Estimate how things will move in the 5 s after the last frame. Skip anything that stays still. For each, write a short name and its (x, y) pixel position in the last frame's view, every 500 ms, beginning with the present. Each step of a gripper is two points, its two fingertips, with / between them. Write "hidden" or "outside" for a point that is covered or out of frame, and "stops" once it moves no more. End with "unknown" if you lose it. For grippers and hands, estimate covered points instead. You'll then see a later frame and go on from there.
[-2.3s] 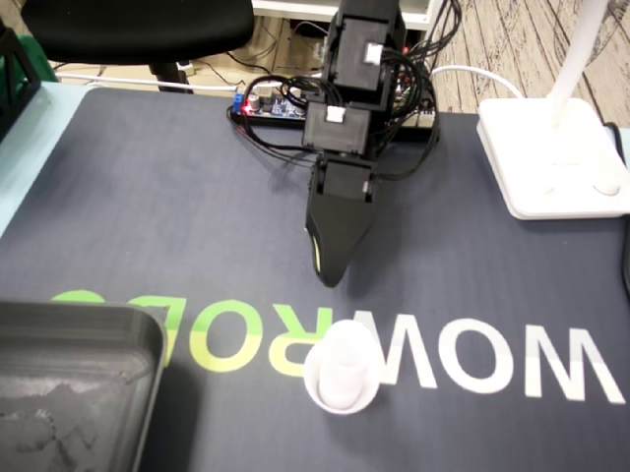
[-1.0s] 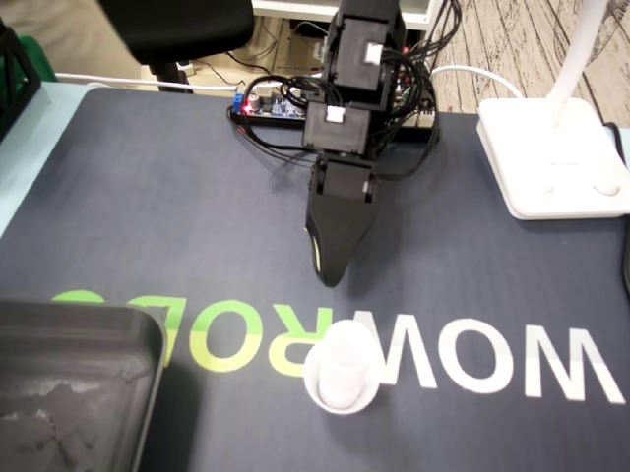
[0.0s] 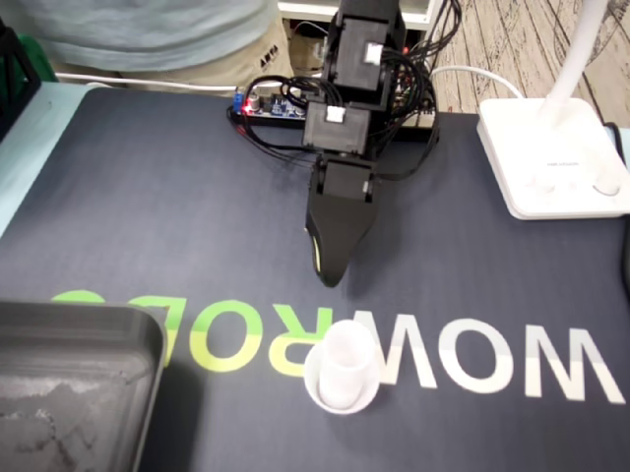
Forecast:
black robot gripper: (326, 280)/(332, 285) (326, 280)/(332, 285) (326, 280)/(332, 285) (319, 281)/(342, 283) (304, 282)/(368, 277) (295, 288)/(401, 288) (303, 344)/(413, 346) (307, 384)/(415, 387) (306, 395)/(405, 400) (306, 401)/(393, 407) (308, 404)/(373, 410)

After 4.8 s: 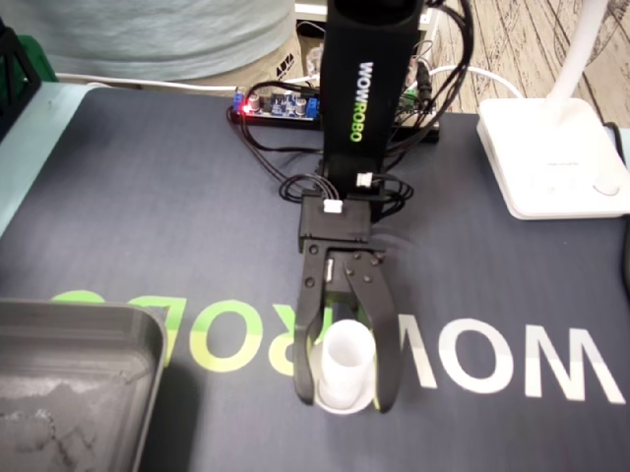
tall white plastic tube: (345, 364) (334, 362) (332, 360) (314, 359) hidden hidden hidden hidden hidden (209, 368) (349, 357)
black robot gripper: (308, 403)/(383, 410) (308, 404)/(358, 411) (308, 407)/(352, 412) (283, 406)/(333, 411) outside outside outside outside outside (162, 425)/(182, 437) (322, 419)/(378, 427)

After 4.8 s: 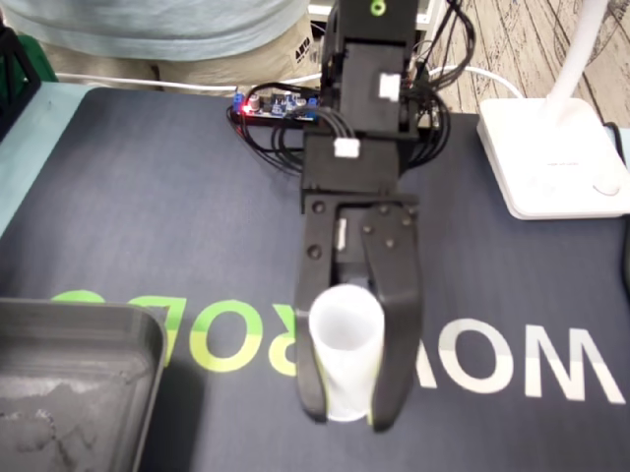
tall white plastic tube: (348, 352) (352, 365) (352, 374) (348, 374) stops
black robot gripper: (320, 421)/(380, 430) (324, 417)/(375, 423) (326, 431)/(378, 437) (330, 425)/(403, 430) (341, 371)/(431, 376) (330, 301)/(359, 305) (330, 283)/(336, 288) stops

